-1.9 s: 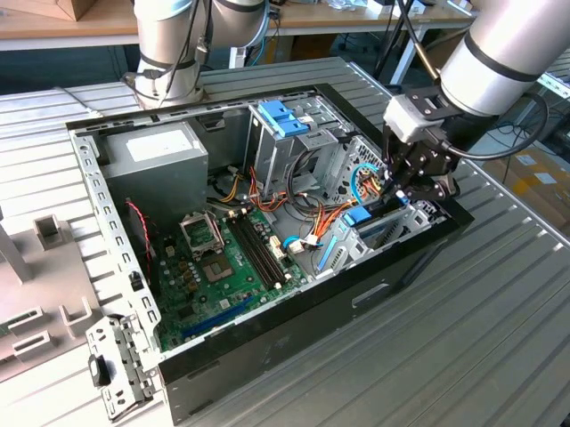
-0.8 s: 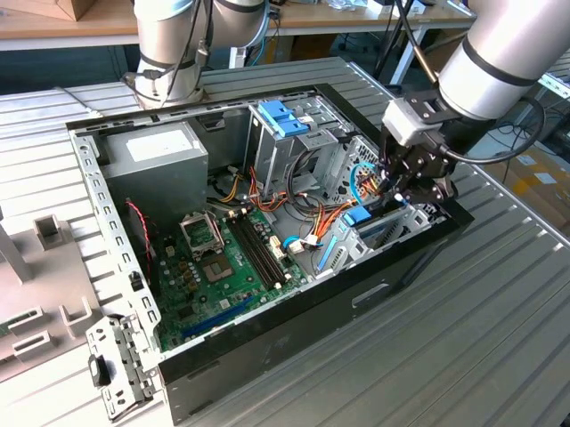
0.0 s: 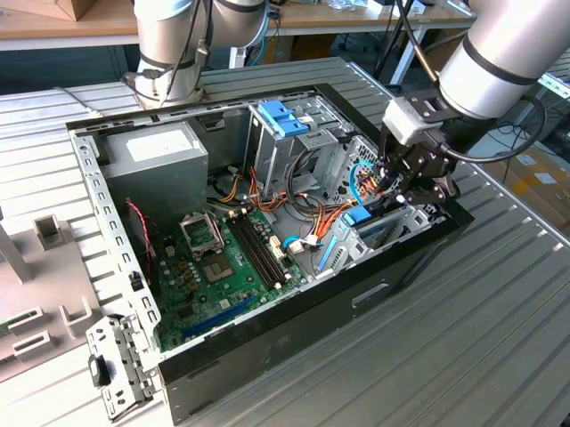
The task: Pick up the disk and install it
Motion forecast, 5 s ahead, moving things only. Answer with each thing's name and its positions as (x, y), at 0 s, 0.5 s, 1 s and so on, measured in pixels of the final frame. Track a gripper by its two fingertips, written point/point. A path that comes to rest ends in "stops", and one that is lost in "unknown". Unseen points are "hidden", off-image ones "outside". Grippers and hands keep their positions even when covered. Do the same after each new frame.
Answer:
gripper: (385, 189)/(394, 202) (388, 184)/(397, 197) (390, 182)/(399, 194) (391, 185)/(394, 189) (391, 189)/(392, 189) (392, 190)/(392, 191) (392, 192)/(392, 193) (393, 190)/(393, 191) (399, 185)/(399, 186) (408, 179)/(408, 180) (413, 175)/(413, 176)

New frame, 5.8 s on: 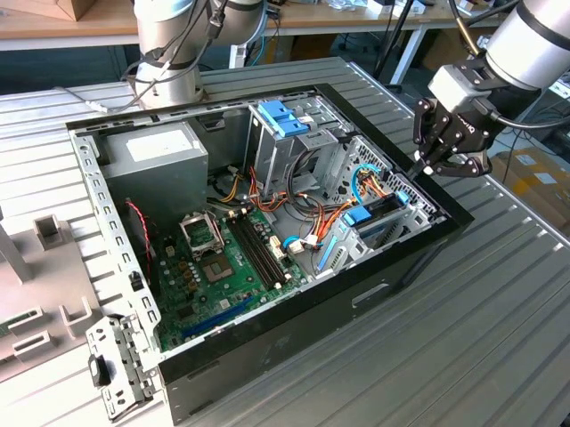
gripper: (417, 172)/(417, 172) (417, 172)/(417, 172) (417, 172)/(417, 172) (414, 173)/(414, 173) (406, 177)/(406, 177) (402, 178)/(402, 179) (402, 178)/(402, 179) (397, 171)/(407, 186) (394, 167)/(410, 189) (389, 162)/(404, 184) (383, 160)/(397, 182)

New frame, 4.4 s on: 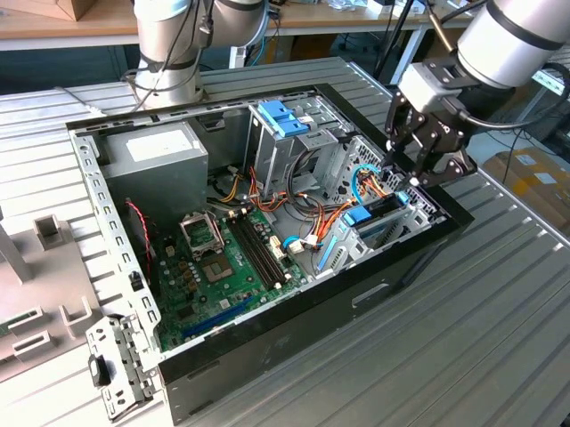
gripper: (391, 164)/(406, 186) (384, 160)/(399, 181) (381, 161)/(396, 182) (386, 169)/(390, 175) (387, 170)/(389, 174) (393, 176)/(395, 180) (398, 182)/(401, 186) (397, 184)/(400, 188) (396, 186)/(399, 189) (394, 187)/(397, 191) (390, 189)/(393, 193)

